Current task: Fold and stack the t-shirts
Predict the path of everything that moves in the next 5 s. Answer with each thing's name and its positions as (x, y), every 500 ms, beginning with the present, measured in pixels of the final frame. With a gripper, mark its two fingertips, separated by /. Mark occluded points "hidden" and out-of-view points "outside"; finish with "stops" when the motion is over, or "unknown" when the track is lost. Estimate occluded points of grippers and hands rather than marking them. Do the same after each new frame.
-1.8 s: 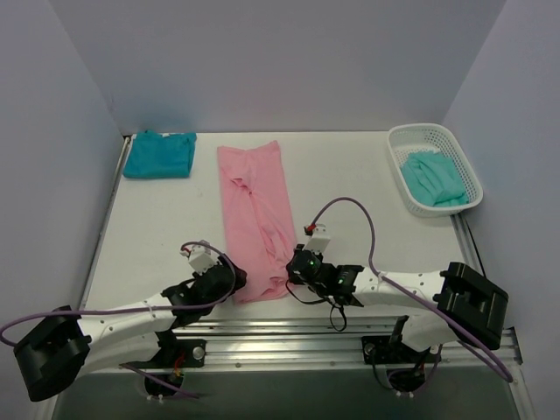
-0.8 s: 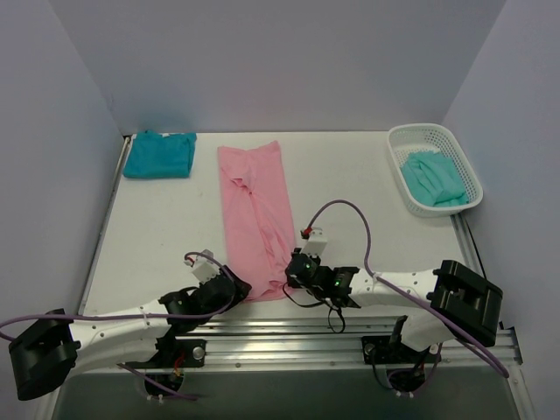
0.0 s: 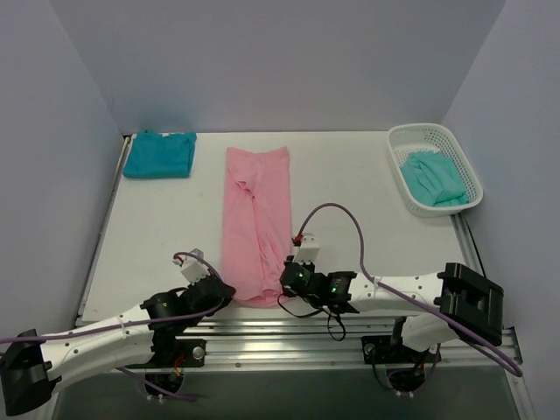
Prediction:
pink t-shirt: (257, 228) (256, 228) (256, 228) (256, 215) (256, 203) (253, 192) (254, 185) (255, 178) (257, 172) stops
robot's left gripper: (234, 290)/(234, 290) (233, 280)/(233, 280) (231, 279)/(231, 279) (223, 248)/(223, 248) (229, 230)/(229, 230) (233, 201)/(233, 201) (233, 190)/(233, 190) (236, 178)/(236, 178) (236, 178)/(236, 178) (230, 178)/(245, 164) (216, 146)/(232, 132)
robot's right gripper: (281, 280)/(281, 280) (265, 276)/(285, 275) (280, 277)/(280, 277) (284, 255)/(284, 255) (280, 238)/(280, 238) (273, 220)/(273, 220) (277, 200)/(277, 200) (277, 190)/(277, 190) (275, 177)/(290, 180) (272, 174)/(296, 180) (273, 138)/(300, 145)

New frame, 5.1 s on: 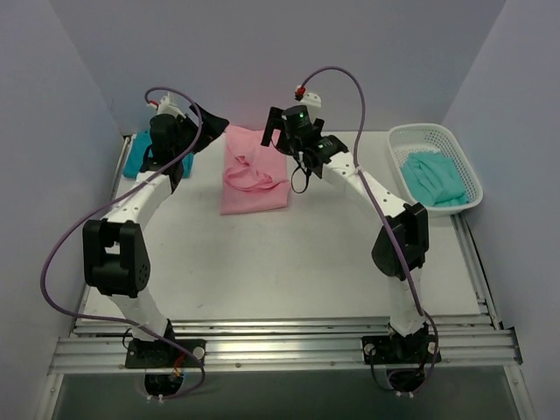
robot's left gripper: (210, 135)/(227, 121) (208, 169)/(225, 155) (206, 170)/(224, 156) (207, 172)/(224, 159) (208, 179)/(225, 166) (211, 182)/(228, 169) (213, 179)/(230, 166) (260, 176)/(260, 176) (260, 180)/(260, 180) (259, 174)/(259, 174) (256, 170)/(256, 170)
robot's right gripper: (265, 136)/(293, 143) (249, 182)/(267, 184) (248, 191)/(265, 193) (252, 181)/(267, 184) (250, 168)/(264, 171) (247, 152)/(262, 156) (273, 128)/(286, 134) (293, 121)/(309, 128) (307, 125)/(322, 133) (314, 118)/(328, 126) (317, 117)/(331, 125)

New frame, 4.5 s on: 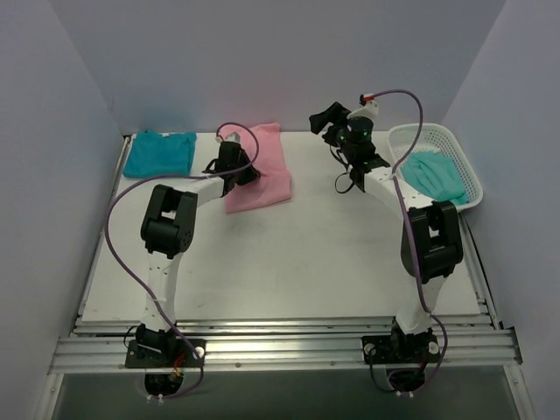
robot's left gripper: (259, 174)/(259, 174) (256, 170)/(256, 170) (246, 155)/(246, 155) (238, 148)/(244, 145) (213, 147)/(234, 136) (226, 206)/(249, 194) (223, 225)/(242, 208) (224, 223)/(241, 205) (223, 222)/(239, 204) (225, 222)/(237, 205) (231, 210)/(237, 200)
robot's right gripper: (313, 118)/(328, 126) (317, 117)/(331, 125) (318, 119)/(331, 128) (322, 120)/(334, 129) (310, 127)/(329, 138) (294, 169)/(316, 179) (290, 191)/(310, 201) (271, 193)/(288, 200) (276, 197)/(283, 200) (275, 197)/(275, 197) (276, 197)/(276, 197)

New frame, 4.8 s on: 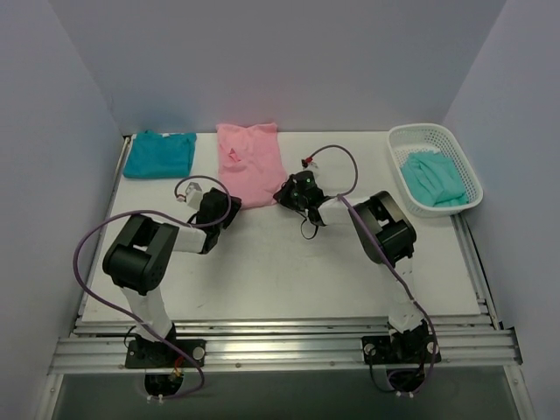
pink t-shirt: (251, 167) (260, 169) (265, 182) (261, 201) (249, 212) (249, 206) (246, 194) (242, 182) (231, 170) (227, 167) (227, 167)
robot's left gripper: (231, 212)/(239, 199) (232, 208)/(232, 206) (235, 221)/(235, 221) (226, 220)/(226, 220) (224, 207)/(224, 207) (216, 194)/(217, 193) (210, 181)/(210, 180) (213, 166)/(213, 166) (201, 150)/(211, 133) (192, 115)/(203, 99) (197, 142)/(208, 126)
robot's right gripper: (275, 196)/(275, 196) (283, 200)/(283, 200) (287, 212)/(287, 212) (284, 220)/(284, 220) (281, 207)/(281, 207) (271, 187)/(271, 187) (264, 168)/(264, 168) (262, 153)/(269, 157) (258, 143)/(271, 151) (259, 132)/(271, 137) (247, 131)/(247, 131)

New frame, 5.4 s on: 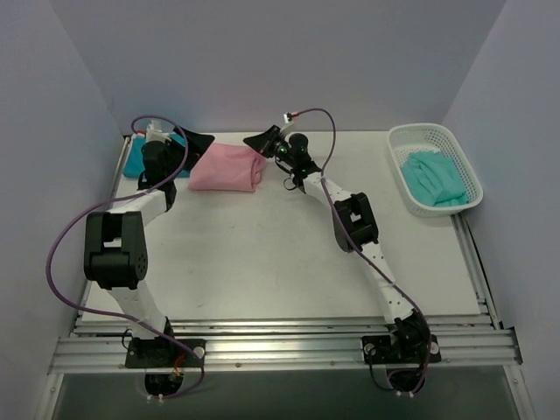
pink t-shirt: (227, 167) (227, 167) (230, 165) (234, 164) (237, 163) (240, 161) (244, 159) stops
robot's left gripper: (201, 151)/(212, 136) (202, 153)/(214, 138) (204, 157)/(216, 143) (204, 162)/(217, 148) (245, 162)/(262, 152) (253, 172)/(267, 160) (261, 164)/(277, 153) (273, 157)/(290, 147) (282, 166)/(297, 157) (293, 160)/(301, 152) (301, 132)/(305, 130)
robot's right gripper: (242, 142)/(242, 142) (245, 153)/(245, 153) (253, 150)/(254, 150) (274, 147)/(277, 154) (306, 150)/(317, 165) (328, 158)/(339, 172) (327, 160)/(339, 173) (329, 161)/(342, 174) (334, 163)/(346, 176) (334, 164)/(346, 177) (328, 163)/(339, 174)

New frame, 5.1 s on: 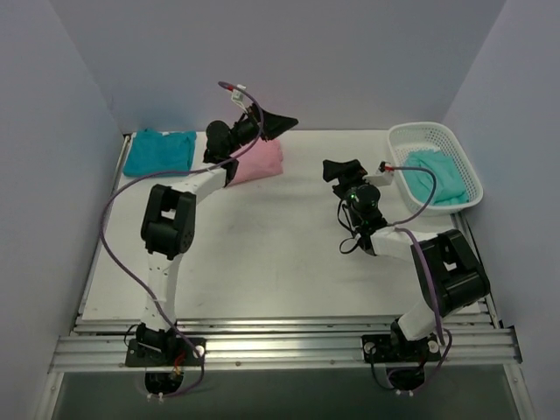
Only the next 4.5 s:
folded dark teal t-shirt: (160, 156) (160, 156) (161, 156) (176, 160) (168, 158) (161, 156) stops
robot's left gripper: (291, 120)/(296, 120) (199, 153)/(212, 138) (183, 168)/(196, 152) (205, 170)/(222, 158) (188, 176)/(207, 164) (175, 169)/(193, 156) (185, 137)/(201, 126) (209, 166)/(226, 154) (213, 170)/(231, 159) (211, 172)/(229, 161)

